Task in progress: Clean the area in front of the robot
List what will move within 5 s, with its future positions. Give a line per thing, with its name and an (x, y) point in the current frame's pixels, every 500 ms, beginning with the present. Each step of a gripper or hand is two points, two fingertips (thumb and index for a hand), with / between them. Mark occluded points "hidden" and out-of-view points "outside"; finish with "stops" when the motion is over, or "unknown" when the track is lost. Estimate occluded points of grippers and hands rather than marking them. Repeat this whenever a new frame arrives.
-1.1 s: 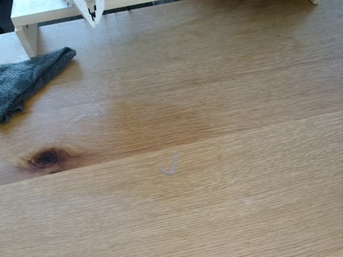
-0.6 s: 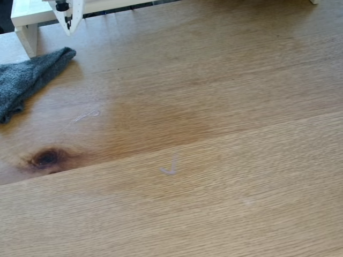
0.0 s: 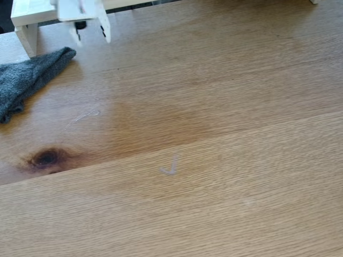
dark grey cloth: (26, 81) (26, 81) (25, 82) (76, 81) (127, 83) (113, 100) (59, 114) (90, 114) (162, 83) (192, 117) (168, 162)
white robot gripper: (80, 47)/(109, 42) (17, 66)/(47, 70) (9, 79)/(24, 79) (62, 74)/(71, 70) (113, 72)/(120, 65) (98, 96)/(106, 89) (43, 108)/(56, 106) (78, 105)/(89, 102) (146, 74)/(156, 62) (180, 116)/(188, 103) (152, 156)/(163, 145)
human hand: outside (213, 3)/(221, 0) (221, 8)/(228, 1) outside outside (297, 25)/(308, 23) (269, 25)/(278, 20) (341, 25)/(342, 21) outside outside (342, 70)/(342, 67)

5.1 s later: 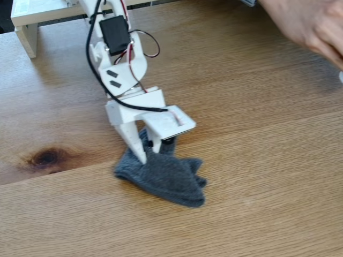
dark grey cloth: (161, 171) (118, 179) (159, 170) (154, 171) (79, 185) (45, 129) (19, 84) stops
white robot gripper: (144, 163)/(156, 153) (100, 172)/(114, 164) (144, 166)/(155, 154) (139, 167)/(150, 155) (60, 177)/(75, 171) (27, 123)/(36, 119) (1, 79)/(16, 77) (34, 64)/(63, 63) (91, 41)/(94, 38) (95, 35)/(99, 32) (101, 27)/(107, 24)
human hand: (342, 70)/(342, 67) outside outside (338, 56)/(342, 50) (325, 14)/(342, 6) outside outside outside outside outside outside

